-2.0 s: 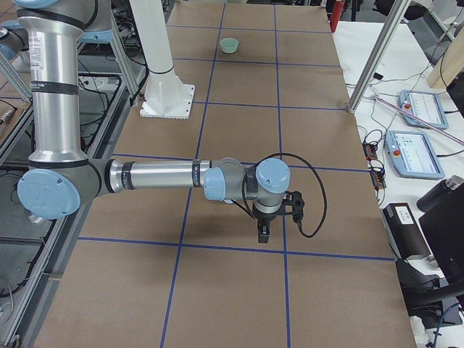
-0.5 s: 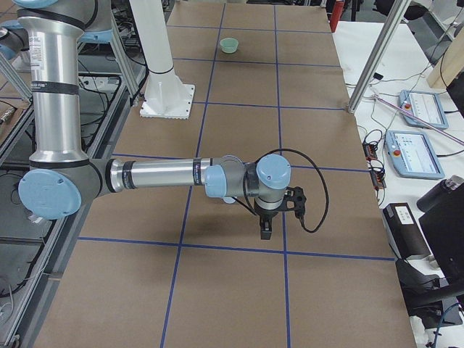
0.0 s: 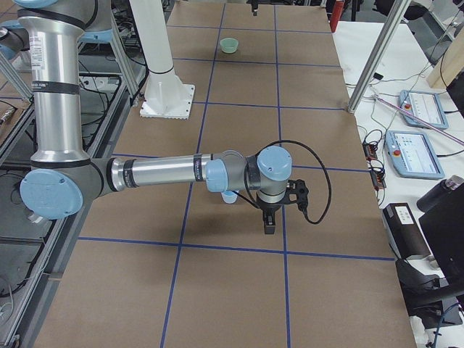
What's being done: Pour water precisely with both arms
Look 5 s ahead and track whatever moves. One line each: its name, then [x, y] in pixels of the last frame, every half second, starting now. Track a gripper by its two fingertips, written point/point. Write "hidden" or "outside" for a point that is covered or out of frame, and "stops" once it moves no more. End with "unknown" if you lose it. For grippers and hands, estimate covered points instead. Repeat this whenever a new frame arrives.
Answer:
pale green bowl: [229, 46] [229, 46] [229, 46] [229, 46] [229, 46] [228, 46] [228, 47] [231, 49] [239, 58] [255, 75] [261, 86]
robot's left gripper: [254, 13]/[256, 16] [241, 24]/[242, 27] [233, 36]/[234, 40] [229, 40]/[229, 44] [228, 42]/[228, 44] [226, 43]/[226, 44] [226, 43]/[226, 44] [225, 43]/[225, 43] [235, 51]/[235, 51] [251, 67]/[251, 67] [257, 87]/[257, 87]

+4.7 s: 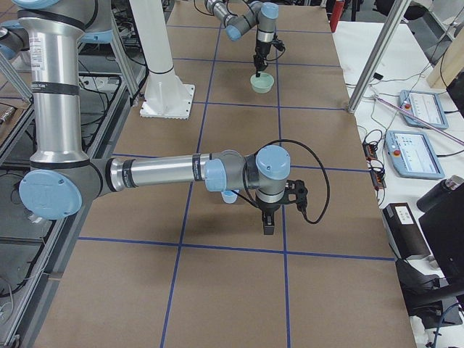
pale green bowl: [262, 83] [261, 89] [260, 96] [259, 101] stops
robot's left gripper: [256, 77]/[256, 78] [255, 91]/[255, 92] [254, 96]/[254, 96] [264, 80]/[269, 85] [267, 65]/[273, 70] [257, 47]/[261, 56] [253, 43]/[257, 51] stops
robot's right gripper: [266, 206]/[267, 230] [266, 205]/[268, 229] [269, 202]/[271, 227] [270, 199]/[272, 223] [262, 186]/[261, 209] [246, 180]/[244, 202] [236, 166]/[231, 185] [234, 162]/[228, 180] [227, 162]/[220, 178] [223, 165]/[215, 181] [221, 173]/[213, 188]

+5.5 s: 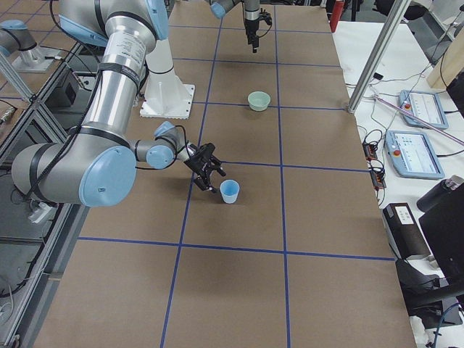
robot's right gripper: [225, 177]/[217, 192] [226, 181]/[219, 196] [227, 184]/[220, 199] [229, 186]/[221, 201] [230, 187]/[222, 202] [231, 188]/[224, 203] [233, 189]/[225, 204] [234, 191]/[226, 206] [234, 191]/[226, 206] [235, 191]/[227, 206] [238, 192]/[230, 205]

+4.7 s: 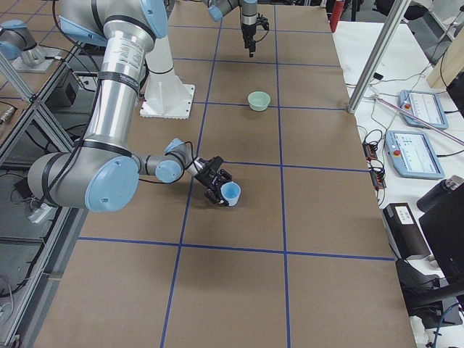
light blue cup: [231, 194] [236, 190] [241, 186] [247, 175] [255, 150] [259, 129] [257, 114] [256, 100] [254, 99] stops
robot's left gripper: [246, 50]/[250, 58] [245, 51]/[249, 59] [244, 52]/[248, 60] [244, 52]/[248, 60] [244, 52]/[248, 60] [244, 51]/[248, 59] [247, 47]/[250, 55] [251, 36]/[251, 45] [253, 31]/[251, 40] stops
robot's right gripper: [236, 191]/[229, 205] [239, 192]/[232, 205] [242, 191]/[236, 203] [252, 176]/[248, 188] [260, 149]/[259, 160] [260, 124]/[264, 134] [257, 106]/[264, 114] [255, 95]/[263, 102] [254, 89]/[262, 95] [249, 94]/[258, 98] [250, 96]/[259, 99]

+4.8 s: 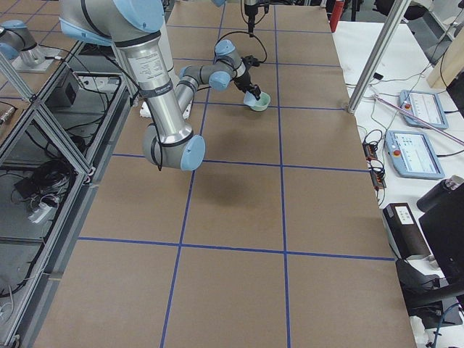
robot's right gripper: [249, 96]/[258, 100] [251, 96]/[260, 99] [250, 99]/[260, 102] [250, 98]/[260, 100] [250, 99]/[260, 99] [253, 96]/[263, 96] [254, 98]/[264, 96] [253, 99]/[263, 96] [252, 99]/[261, 94] stops

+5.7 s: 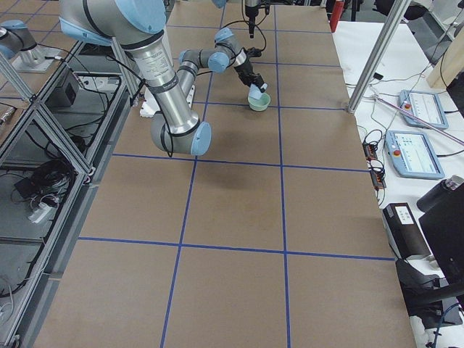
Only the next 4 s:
light blue cup: [256, 91] [266, 109] [275, 127] [277, 151] [274, 180] [268, 193] [265, 195] [264, 195] [261, 196]
robot's right gripper: [254, 92]/[262, 93] [267, 102]/[272, 107] [278, 125]/[280, 134] [281, 160]/[282, 172] [276, 183]/[277, 197] [271, 189]/[272, 202] [267, 193]/[268, 205] [266, 192]/[267, 205] [265, 188]/[266, 204]

